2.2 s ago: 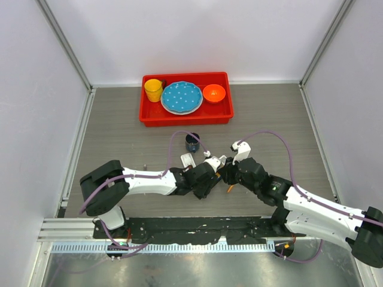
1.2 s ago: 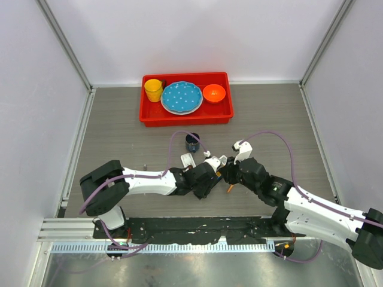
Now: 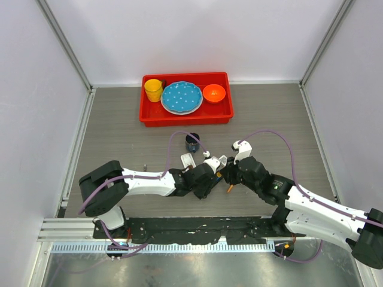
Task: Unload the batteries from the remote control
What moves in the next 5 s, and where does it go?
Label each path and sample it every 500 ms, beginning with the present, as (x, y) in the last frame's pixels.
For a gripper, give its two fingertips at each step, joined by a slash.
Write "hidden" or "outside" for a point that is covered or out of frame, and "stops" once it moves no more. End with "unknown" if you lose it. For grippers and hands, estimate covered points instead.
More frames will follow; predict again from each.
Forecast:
orange-handled screwdriver: (221, 173) (222, 174) (222, 174) (220, 173) (222, 171) (225, 166) (227, 162) (227, 159) (227, 160) (228, 162) (229, 163)
robot's left gripper: (202, 187)/(209, 192) (202, 187)/(209, 192) (202, 187)/(209, 192) (202, 187)/(209, 192) (202, 187)/(208, 191) (202, 187)/(209, 191) (202, 186)/(208, 191) (195, 183)/(205, 190) (194, 183)/(205, 190) (199, 181)/(210, 191) (204, 182)/(210, 187)
robot's right gripper: (221, 171)/(225, 170) (222, 171)/(225, 170) (222, 172)/(226, 171) (219, 171)/(223, 170) (220, 170)/(224, 169) (226, 161)/(229, 160) (229, 158)/(232, 157) (227, 157)/(230, 156) (228, 155)/(231, 155) (230, 158)/(233, 157) (229, 161)/(232, 161)

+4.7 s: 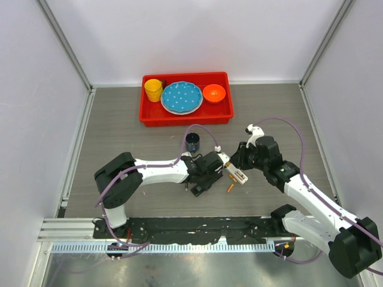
orange-handled screwdriver: (229, 163) (228, 163) (228, 162) (228, 161) (228, 161) (229, 161) (229, 161) (235, 158) (231, 160) stops
blue battery: hidden hidden hidden (216, 176) (217, 176) (218, 175) (220, 175) (221, 174) stops
robot's left gripper: (205, 182)/(209, 186) (204, 182)/(210, 187) (204, 181)/(209, 186) (203, 182)/(209, 186) (206, 181)/(211, 185) (207, 180)/(212, 184) (207, 180)/(212, 184) (207, 180)/(212, 184) (207, 180)/(213, 184) (208, 179)/(214, 183) (206, 178)/(217, 183)
robot's right gripper: (230, 159)/(233, 159) (228, 161)/(232, 160) (227, 159)/(230, 159) (228, 158)/(231, 157) (228, 154)/(231, 153) (229, 155)/(232, 155) (231, 157)/(234, 157) (237, 154)/(240, 153) (232, 156)/(235, 156) stops

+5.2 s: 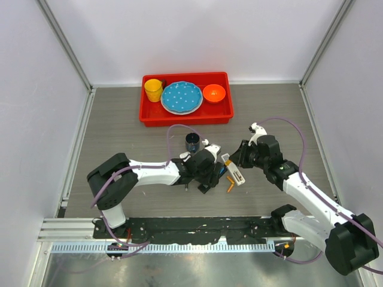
black remote control: (213, 179) (221, 183) (221, 182) (221, 182) (221, 182) (221, 182) (222, 182) (222, 182) (223, 181) (223, 179) (225, 179)
blue battery: (221, 170) hidden (218, 172) (216, 173) (212, 175) stops
blue battery: (223, 172) hidden (220, 172) (218, 173) (216, 173) (216, 173) (216, 173) (216, 173) (215, 171) (214, 164) hidden
robot's left gripper: (207, 179)/(217, 184) (216, 187)/(224, 192) (204, 187)/(209, 188) (206, 184)/(209, 185) (207, 180)/(209, 180) (203, 178)/(205, 179) (206, 174)/(209, 175) (210, 172)/(211, 172) stops

